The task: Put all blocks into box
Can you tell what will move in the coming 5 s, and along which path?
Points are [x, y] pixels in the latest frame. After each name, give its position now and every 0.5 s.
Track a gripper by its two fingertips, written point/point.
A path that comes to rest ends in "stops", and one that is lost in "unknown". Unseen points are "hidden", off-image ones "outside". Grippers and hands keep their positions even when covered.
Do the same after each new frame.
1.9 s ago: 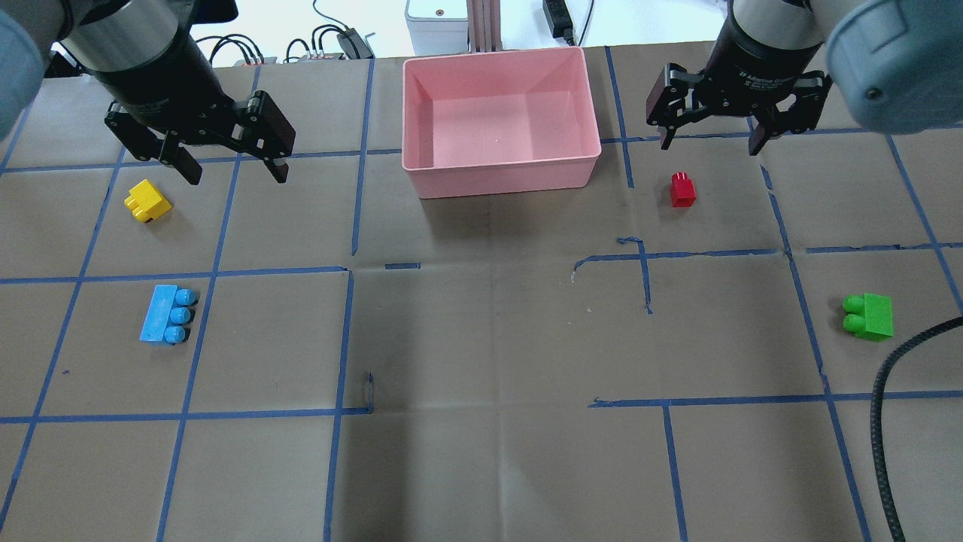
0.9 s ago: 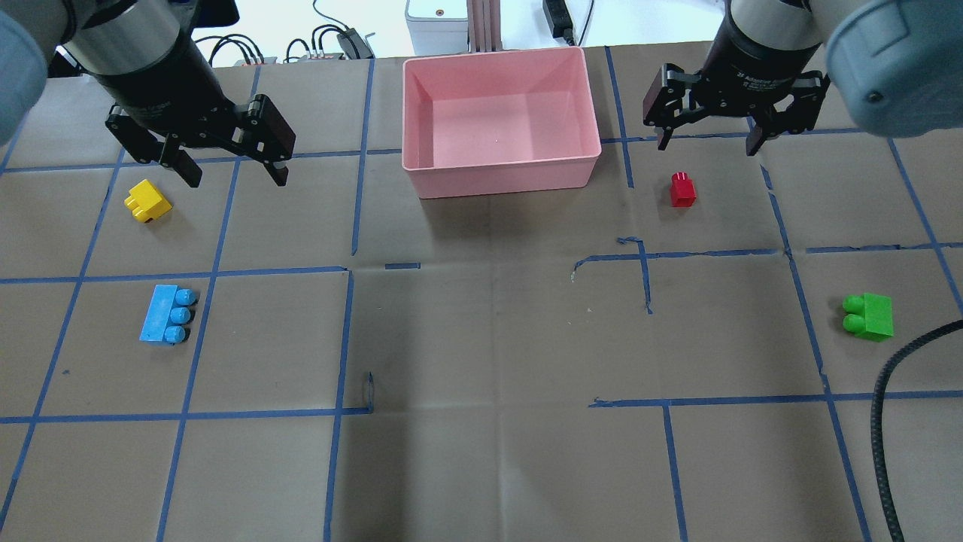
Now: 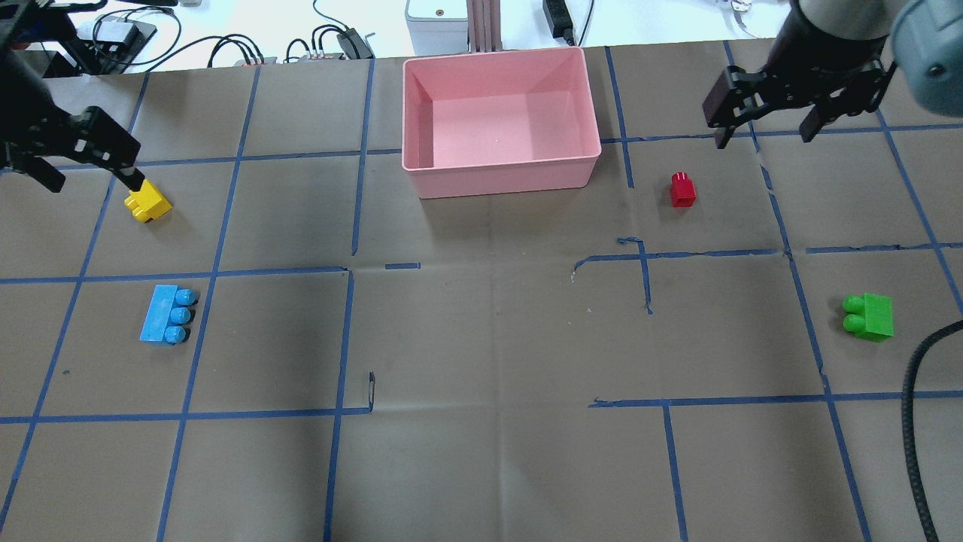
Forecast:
blue block: [167, 315] [167, 315] [167, 315] [167, 315] [167, 315] [167, 315] [167, 315] [167, 315] [171, 320] [161, 312] [145, 267]
green block: [868, 316] [868, 316] [868, 316] [868, 316] [868, 316] [868, 316] [868, 316] [869, 315] [885, 305] [902, 264] [871, 182]
robot's left gripper: [69, 188]/[142, 187] [6, 223]/[73, 223] [49, 247]/[110, 247] [96, 268]/[153, 265] [137, 293]/[189, 291] [152, 300]/[202, 298] [158, 304]/[206, 302] [162, 306]/[205, 306] [169, 314]/[202, 314] [166, 314]/[198, 313] [107, 259]/[142, 258]
robot's right gripper: [722, 143]/[800, 138] [865, 144]/[942, 136] [882, 185]/[948, 180] [848, 254]/[910, 253] [852, 281]/[913, 283] [845, 291]/[905, 293] [842, 304]/[902, 307] [842, 314]/[900, 318] [851, 314]/[890, 316] [886, 275]/[928, 274] [852, 169]/[896, 163]

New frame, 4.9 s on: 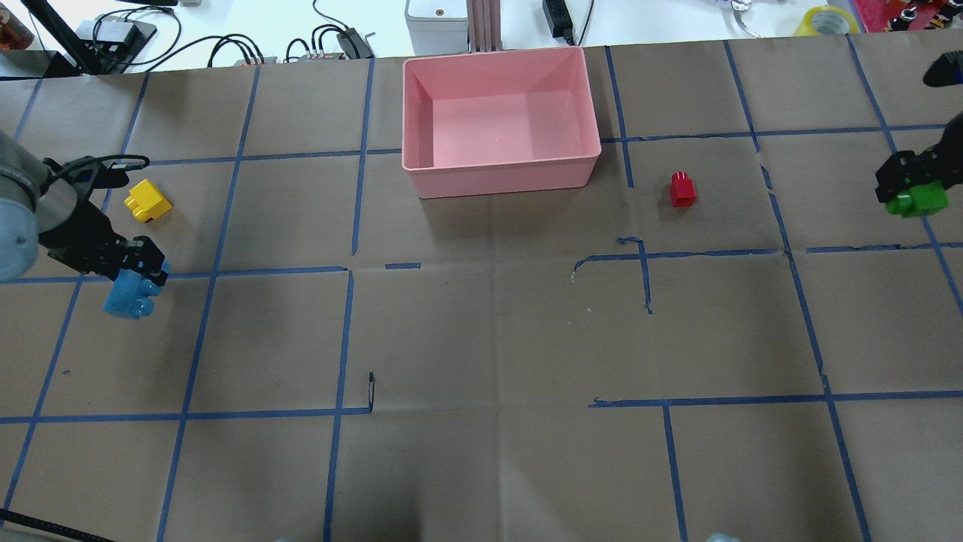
blue block: [135, 289] [166, 215] [197, 140] [241, 78] [327, 64] [411, 80] [457, 119] [471, 146] stops
green block: [916, 194] [765, 152] [615, 111] [502, 88] [516, 123] stops
robot's left gripper: [132, 282]/[166, 282] [71, 201]/[110, 199] [143, 130]/[183, 125] [228, 74]/[268, 67] [314, 58]/[351, 51] [395, 79]/[430, 71] [443, 106]/[477, 98] [435, 93]/[487, 80] [332, 45]/[390, 30] [149, 32]/[208, 20] [60, 66]/[118, 51]
robot's right gripper: [881, 201]/[926, 196] [717, 117]/[757, 110] [519, 78]/[555, 78] [471, 73]/[519, 75] [511, 67]/[563, 67] [657, 83]/[715, 73] [690, 131]/[746, 123] [671, 168]/[723, 163] [656, 200]/[705, 197] [663, 203]/[697, 200] [676, 197]/[695, 195]

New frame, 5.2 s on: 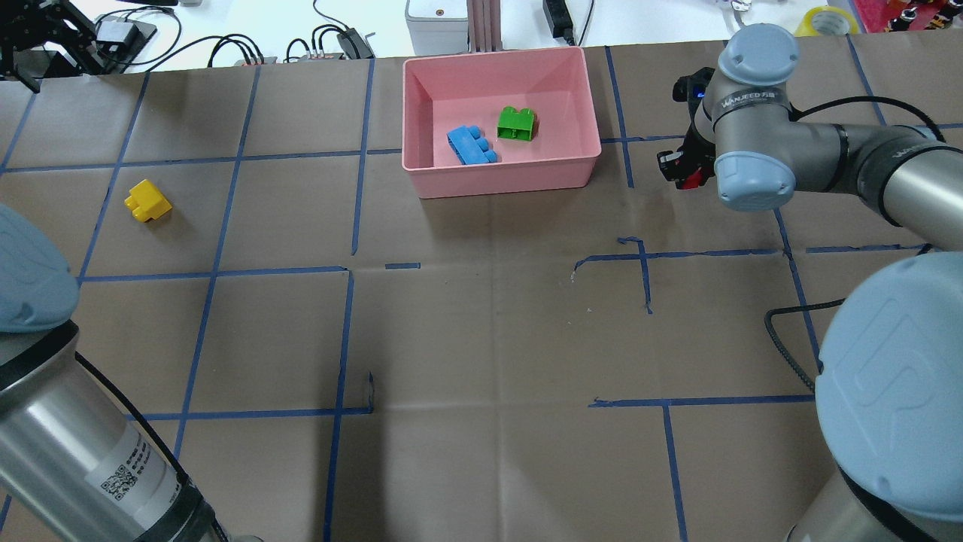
red block: [689, 173] [666, 118] [560, 82] [492, 110] [478, 101] [470, 103] stops
yellow block: [147, 200] [147, 200] [147, 200] [147, 200] [147, 200] [147, 200] [147, 200] [140, 191] [122, 170] [104, 149] [193, 123]
robot's left gripper: [41, 92]/[97, 69] [47, 145]/[95, 109] [76, 175]/[119, 138] [113, 190]/[151, 156] [133, 206]/[170, 174] [131, 214]/[168, 181] [133, 221]/[169, 190] [135, 220]/[167, 193] [135, 213]/[160, 193] [96, 167]/[126, 148] [108, 101]/[144, 89]
robot's right gripper: [680, 184]/[699, 181] [658, 131]/[679, 129] [533, 96]/[553, 98] [478, 63]/[512, 66] [489, 80]/[543, 84] [560, 92]/[620, 89] [595, 146]/[667, 140] [630, 207]/[707, 198] stops

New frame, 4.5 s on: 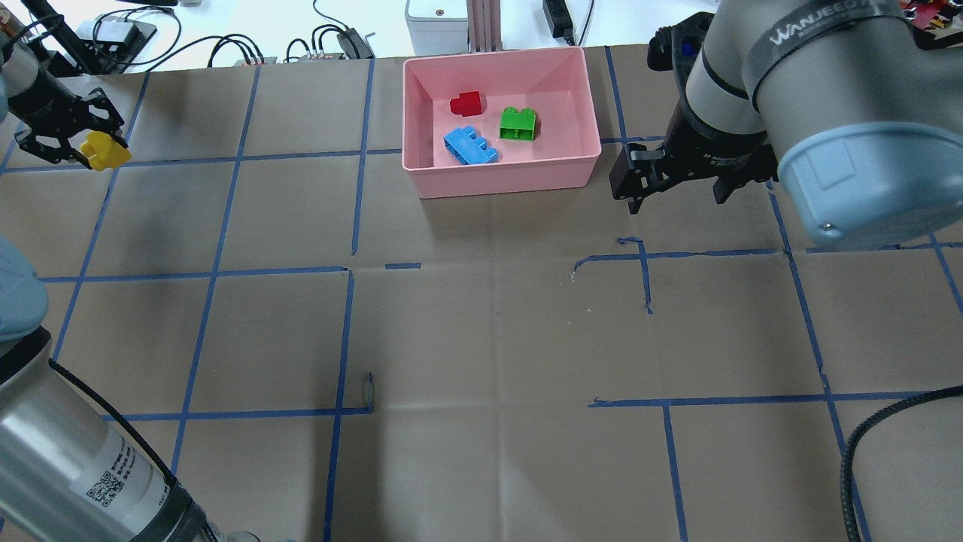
yellow block: [104, 149] [193, 122] [283, 96] [364, 79] [417, 96] [438, 119] [432, 135] stops
robot's left gripper: [96, 166]/[126, 148] [109, 101]/[145, 88] [224, 73]/[262, 68] [360, 90]/[396, 87] [424, 112]/[456, 108] [416, 102]/[465, 94] [375, 85]/[431, 72] [273, 90]/[341, 82] [235, 144]/[308, 141] [236, 163]/[312, 161] [234, 163]/[311, 159]

